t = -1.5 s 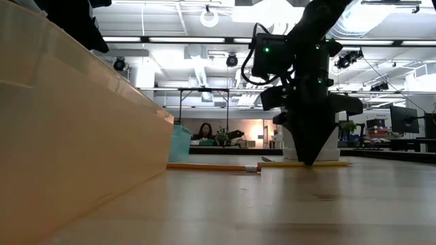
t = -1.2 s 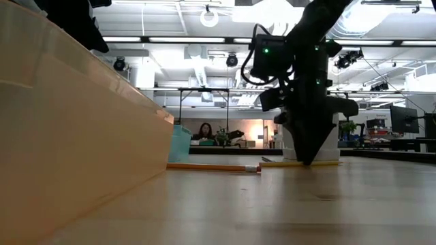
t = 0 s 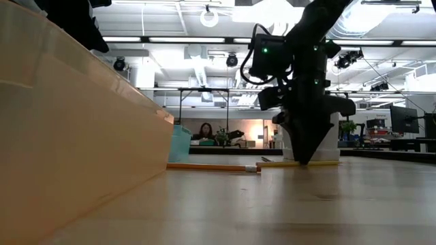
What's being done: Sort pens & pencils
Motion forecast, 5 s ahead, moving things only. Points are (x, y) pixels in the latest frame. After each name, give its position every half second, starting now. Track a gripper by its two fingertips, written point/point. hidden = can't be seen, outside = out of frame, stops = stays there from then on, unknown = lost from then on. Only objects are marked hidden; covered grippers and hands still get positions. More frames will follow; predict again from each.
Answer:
yellow pencil: (298, 163) (298, 163) (297, 163) (297, 163) (277, 147) (237, 103) (197, 44) hidden hidden hidden hidden
robot's left gripper: (107, 50)/(106, 50) (106, 50)/(106, 49) (106, 50)/(106, 49) (106, 50)/(106, 49) (106, 49)/(106, 49) (113, 39)/(113, 38) (100, 5)/(100, 4) outside outside outside outside
robot's right gripper: (303, 164)/(299, 164) (303, 165)/(299, 164) (305, 165)/(301, 165) (302, 165)/(301, 165) (282, 153)/(282, 153) (237, 108)/(237, 108) (196, 46)/(196, 46) outside outside outside outside

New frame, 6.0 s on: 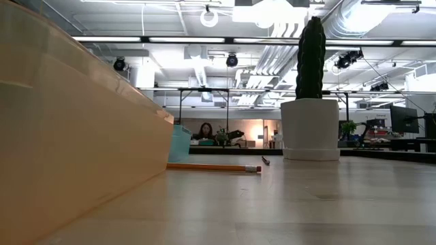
yellow pencil: hidden hidden hidden (100, 2) (99, 5) (86, 8) (70, 12) (77, 23) (80, 26) hidden hidden
robot's left gripper: outside outside outside outside outside outside (93, 0)/outside (93, 19)/(91, 15) (95, 22)/(91, 15) (100, 25)/(89, 10) outside
robot's right gripper: outside outside outside outside outside outside outside outside outside outside (191, 31)/(193, 38)

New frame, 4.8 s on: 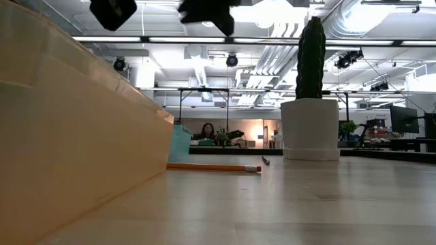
robot's left gripper: outside outside outside outside (106, 1)/outside (103, 6)/(97, 0) stops
robot's right gripper: (178, 9)/(180, 18) (204, 52)/(208, 58) (207, 87)/(214, 92) (238, 124)/(246, 125) (246, 132)/(255, 132) (256, 144)/(265, 144) (259, 144)/(268, 144) (265, 153)/(274, 152) (260, 158)/(269, 158) stops

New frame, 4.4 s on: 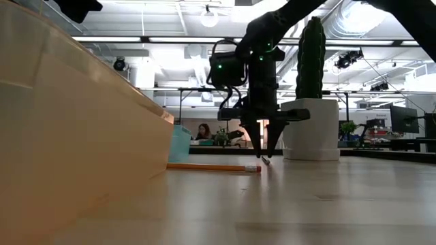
dark grey pen: (266, 161) (267, 161) (268, 161) (269, 161) (270, 161) (267, 161) (263, 160) (246, 149) (228, 134) (207, 105) (182, 75)
robot's right gripper: (259, 158)/(268, 158) (259, 158)/(268, 158) (257, 157)/(266, 158) (264, 161)/(273, 160) (262, 162)/(271, 162) (263, 162)/(267, 162) (262, 162)/(264, 162) (245, 150)/(246, 150) (226, 133)/(227, 133) (205, 105)/(206, 105) (180, 75)/(181, 75)

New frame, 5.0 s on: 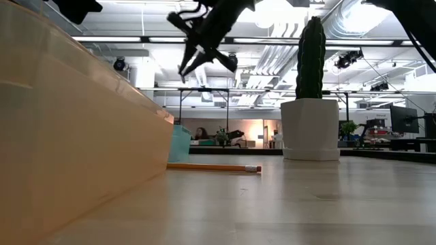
dark grey pen: (182, 75) (154, 29) hidden hidden hidden hidden hidden hidden hidden (103, 1) (90, 9)
robot's left gripper: (101, 9)/(95, 3) (100, 6)/outside outside outside outside outside outside outside outside outside outside
robot's right gripper: (180, 75)/(181, 75) (152, 30)/(153, 31) outside outside outside outside outside outside outside outside outside/(147, 14)

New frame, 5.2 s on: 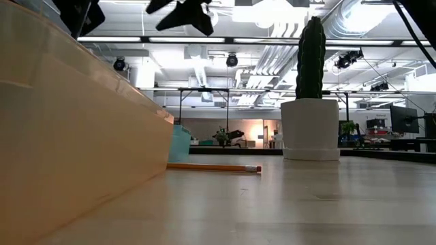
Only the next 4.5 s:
dark grey pen: (84, 13) (64, 16) (52, 14) (48, 12) hidden hidden hidden hidden hidden hidden
robot's left gripper: outside (78, 9)/(76, 7) (55, 14)/(53, 11) (45, 27)/(43, 24) (26, 58)/(24, 55) (36, 62)/(25, 46) (73, 22)/(64, 6) outside outside outside
robot's right gripper: (147, 9)/(156, 25) (180, 38)/(185, 49) (188, 42)/(191, 52) (188, 41)/(191, 51) (188, 40)/(191, 51) (188, 40)/(190, 51) (189, 41)/(191, 52) (195, 69)/(198, 80) (215, 101)/(219, 114) (222, 114)/(228, 120)

